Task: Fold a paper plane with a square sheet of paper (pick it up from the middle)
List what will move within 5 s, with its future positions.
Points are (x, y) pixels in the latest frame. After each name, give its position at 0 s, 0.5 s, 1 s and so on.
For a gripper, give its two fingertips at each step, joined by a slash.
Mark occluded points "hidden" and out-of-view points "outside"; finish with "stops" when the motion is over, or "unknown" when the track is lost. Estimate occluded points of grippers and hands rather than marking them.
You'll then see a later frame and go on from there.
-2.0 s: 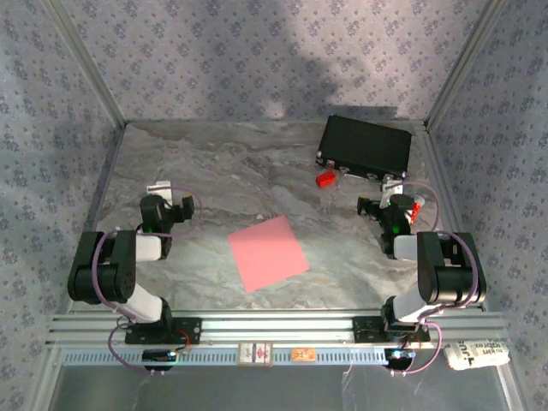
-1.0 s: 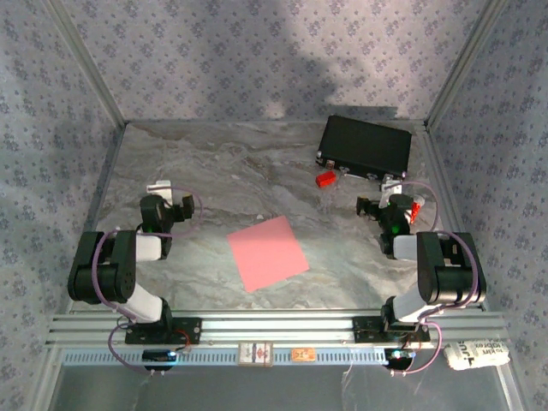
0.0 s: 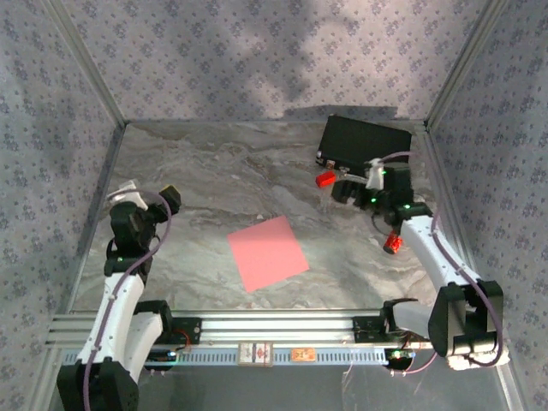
pink square paper sheet: (268, 253) (268, 253) (268, 253) (265, 248) (263, 243) stops
robot's left gripper: (143, 201)/(170, 188) (195, 230)/(219, 220) (187, 239)/(212, 225) (184, 234)/(207, 219) (190, 234)/(211, 219) (220, 234)/(238, 227) (244, 233)/(264, 232) (246, 239)/(268, 240) stops
robot's right gripper: (334, 189)/(358, 195) (276, 236)/(302, 236) (258, 242)/(282, 241) (258, 238)/(281, 243) (258, 226)/(280, 238) (272, 211)/(295, 224) (295, 218)/(320, 231) (297, 222)/(322, 234) stops

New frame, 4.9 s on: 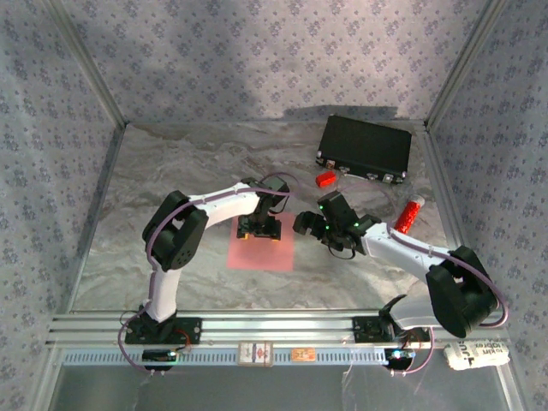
pink square paper sheet: (261, 241) (262, 241) (262, 240) (271, 233) (294, 220) (294, 228) (290, 232) (285, 236) (281, 237) (278, 237) (276, 238)
robot's left gripper: (248, 239)/(271, 240) (250, 239)/(271, 240) (255, 238)/(267, 239) (266, 229)/(276, 229) (284, 219)/(292, 216) (286, 227)/(292, 223) (282, 230)/(288, 226) (274, 236)/(282, 232) (266, 237)/(278, 233) (261, 236)/(273, 233) (259, 236)/(269, 233)
robot's right gripper: (299, 226)/(324, 238) (299, 226)/(324, 238) (302, 224)/(327, 236) (310, 219)/(336, 231) (320, 211)/(345, 225) (319, 214)/(343, 227) (315, 220)/(339, 232) (314, 222)/(338, 234) (313, 222)/(337, 235) (310, 224)/(333, 237) (305, 226)/(328, 238)

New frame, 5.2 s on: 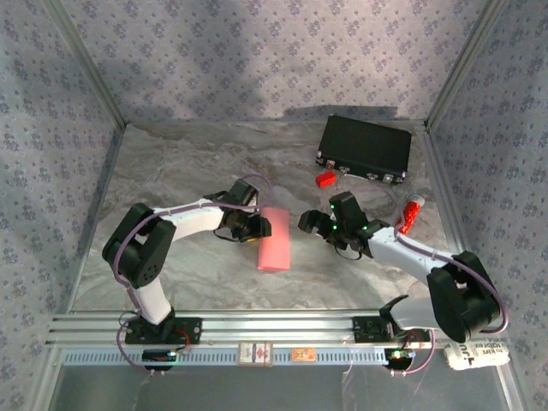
robot's right gripper: (302, 224)/(326, 236) (298, 226)/(322, 237) (294, 228)/(318, 238) (295, 228)/(319, 238) (296, 230)/(318, 239) (295, 230)/(313, 238) (291, 232)/(305, 238) (291, 231)/(306, 238) (293, 230)/(310, 236) stops

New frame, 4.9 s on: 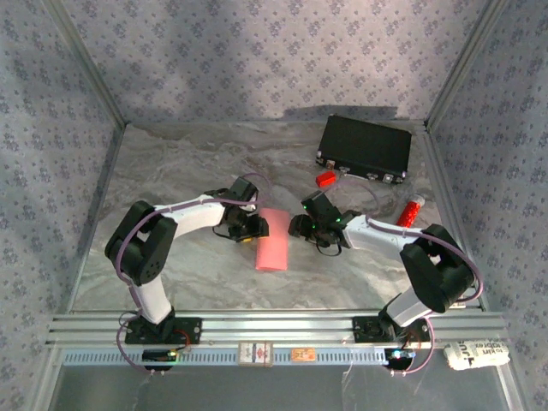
robot's right gripper: (294, 229)/(311, 236) (295, 230)/(312, 236) (296, 230)/(313, 237) (297, 229)/(314, 236) (298, 230)/(315, 237) (298, 230)/(315, 237) (297, 230)/(313, 237) (301, 231)/(317, 238) (297, 229)/(309, 234) (281, 235)/(282, 235) (281, 240)/(282, 240)

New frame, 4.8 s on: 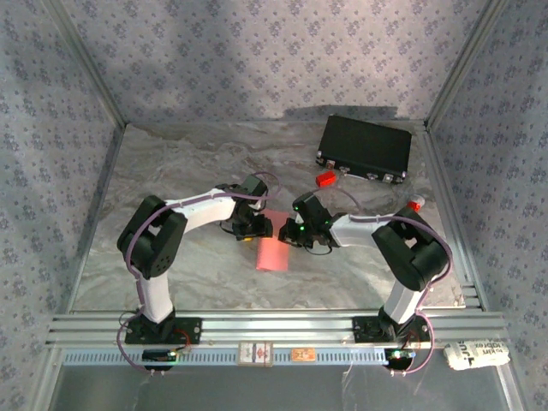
robot's left gripper: (253, 239)/(268, 238) (253, 238)/(269, 237) (268, 218)/(272, 216) (282, 226)/(282, 226) (273, 240)/(273, 240) (270, 236)/(270, 236) (269, 231)/(269, 231) (270, 224)/(270, 224) (269, 224)/(269, 224) (271, 215)/(271, 215) (269, 217)/(269, 217)

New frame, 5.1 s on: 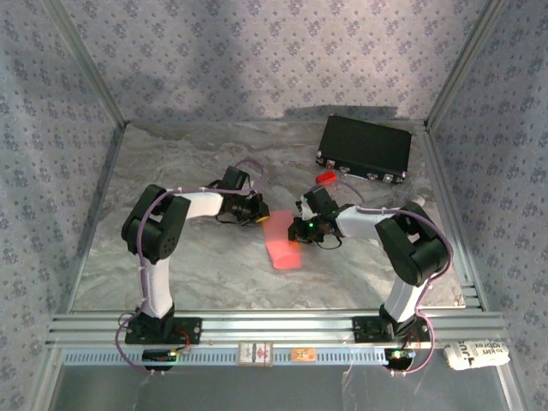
robot's left gripper: (268, 216)/(268, 216) (264, 213)/(264, 213) (257, 203)/(257, 203) (276, 225)/(276, 225) (277, 240)/(277, 240) (273, 246)/(273, 246) (277, 245)/(277, 245) (274, 252)/(274, 252) (276, 252)/(276, 252) (274, 259)/(274, 259) (275, 255)/(275, 255)

